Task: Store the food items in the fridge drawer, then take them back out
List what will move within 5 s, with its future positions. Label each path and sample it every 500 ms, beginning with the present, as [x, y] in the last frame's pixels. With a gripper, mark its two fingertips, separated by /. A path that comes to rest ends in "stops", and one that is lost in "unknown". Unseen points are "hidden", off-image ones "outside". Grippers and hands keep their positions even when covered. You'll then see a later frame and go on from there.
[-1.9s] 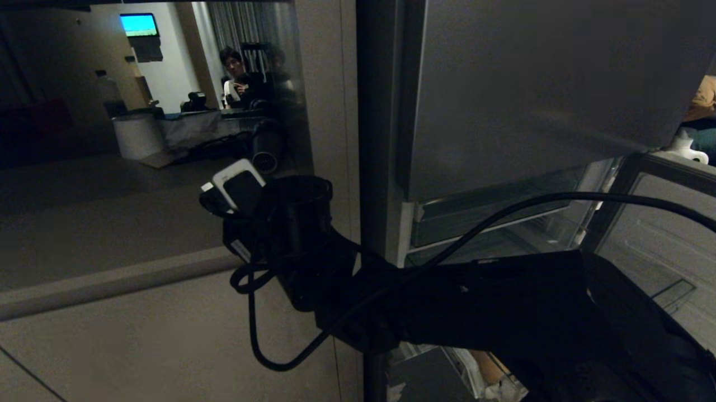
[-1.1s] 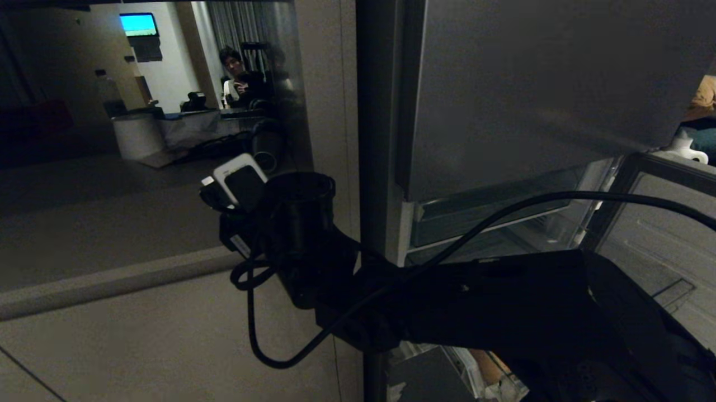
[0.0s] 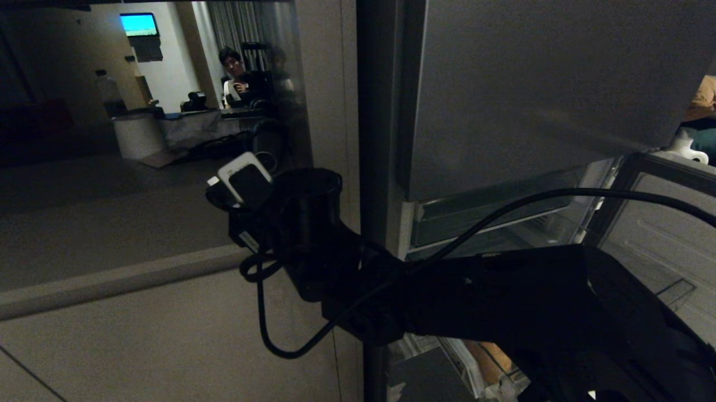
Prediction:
black robot gripper: [247, 203]/[300, 183] [242, 199]/[296, 179] [229, 190]/[287, 169] [220, 195]/[281, 173] [222, 221]/[288, 195] [231, 229]/[295, 202] [244, 222]/[303, 198] [250, 220]/[306, 198] [249, 222]/[305, 200] [317, 245]/[371, 222] [430, 280]/[483, 257]

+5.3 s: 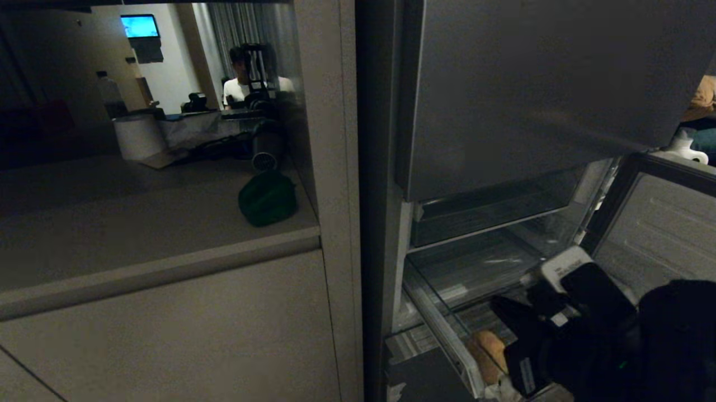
brown potato: [490, 356] [490, 356] [490, 356] [490, 356] [490, 356] [491, 357] [493, 356] [492, 342] [470, 325] [474, 324] [466, 317]
black robot gripper: [491, 299]/[543, 276] [525, 335]/[562, 309] [500, 314]/[530, 299] [489, 317]/[515, 298] [479, 320]/[500, 297] [476, 335]/[498, 312] [477, 341]/[498, 319] [482, 346]/[500, 320] [480, 343]/[493, 317] [468, 328]/[485, 306] [461, 324]/[477, 301]

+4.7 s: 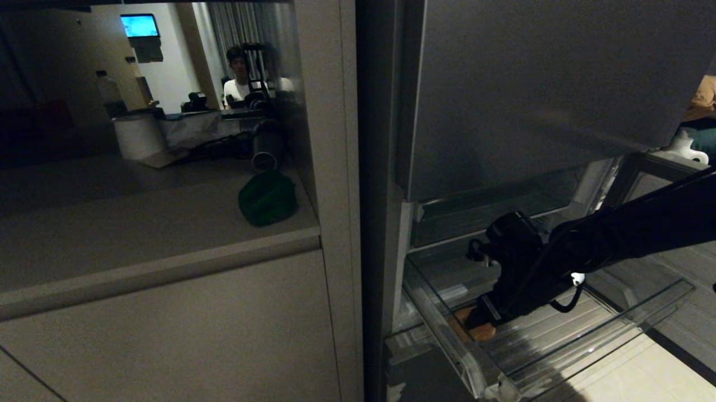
brown potato: [472, 324] [462, 312] [462, 312] [463, 312] [464, 313] [463, 313] [461, 314] [462, 315] [471, 309] [486, 300] [498, 298]
clear plastic fridge drawer: [545, 325] [534, 314] stops
black robot gripper: [463, 325]/[480, 303] [460, 323]/[474, 299] [460, 322]/[473, 298] [449, 315]/[466, 294] [443, 312]/[462, 292] [445, 313]/[462, 294] [447, 316]/[462, 297] [451, 318]/[466, 299] [459, 317]/[478, 295] [471, 310]/[498, 286] [482, 311]/[516, 283]

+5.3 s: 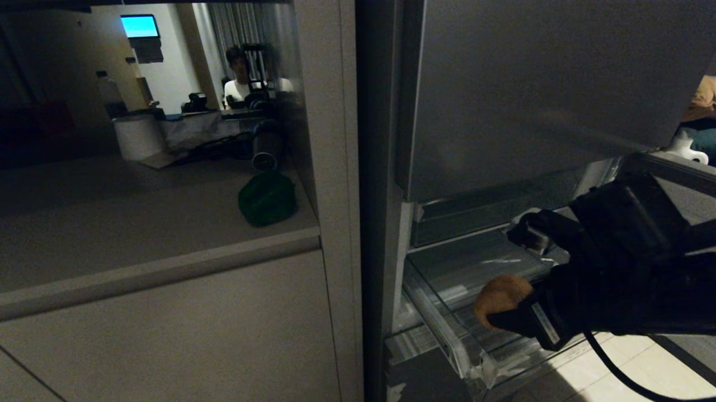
green bell pepper: [267, 199] [266, 199] [326, 194] [344, 190] [335, 189] [338, 189] stops
brown potato: [503, 303] [502, 324] [487, 336] [429, 303] [363, 256] [313, 223] [264, 191] [259, 186] [272, 192] [281, 197] [283, 198]
clear plastic fridge drawer: [534, 313] [532, 313] [577, 335] [590, 335] [583, 328] [587, 330] stops
black robot gripper: [487, 318]/[526, 287] [486, 349]/[529, 301] [474, 368]/[515, 308] [412, 333]/[458, 277] [344, 281]/[392, 236] [296, 245]/[341, 209] [249, 208]/[289, 182] [244, 202]/[283, 179] [255, 206]/[293, 183] [262, 208]/[302, 185] [257, 207]/[307, 181]

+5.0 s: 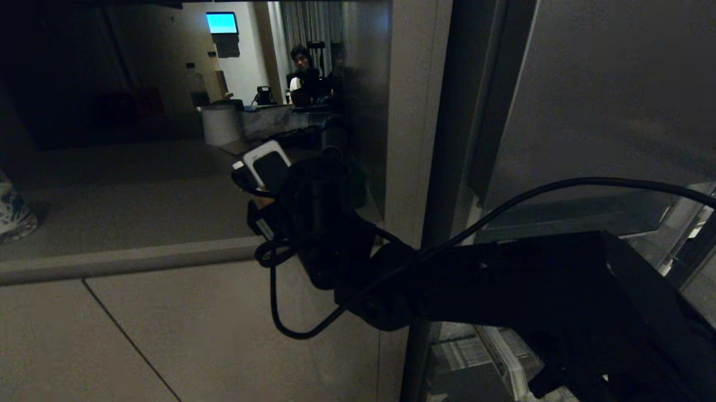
clear plastic fridge drawer: [591, 334] [591, 334] [591, 334] [591, 334] [591, 334] [591, 334] [591, 334] [591, 334] [591, 334] [583, 319] [572, 299]
black robot gripper: [257, 207]/[307, 181] [248, 211]/[307, 184] [294, 276]/[365, 243] outside outside outside outside outside [648, 381]/[656, 376] [621, 355]/[628, 350] [584, 319]/[590, 315]

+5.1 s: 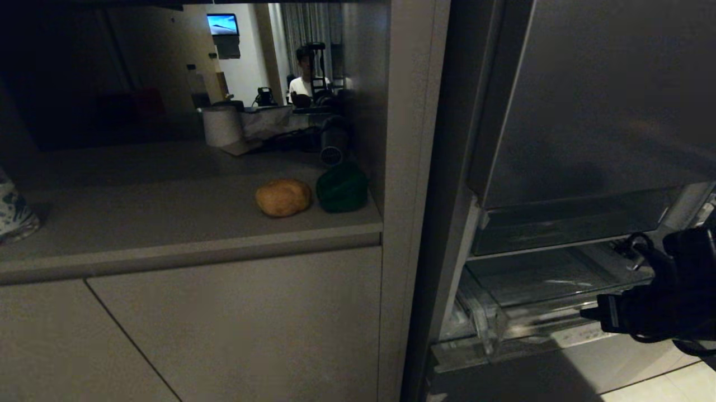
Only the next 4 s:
clear plastic fridge drawer: [571, 296] [561, 284] [557, 278] [556, 276] stops
black robot gripper: [580, 314]/[585, 310] [554, 290]/[559, 287] [543, 281]/[548, 279] [532, 279]/[537, 277] [536, 283]/[541, 281] [593, 315]/[598, 312] [640, 342]/[647, 338] outside outside

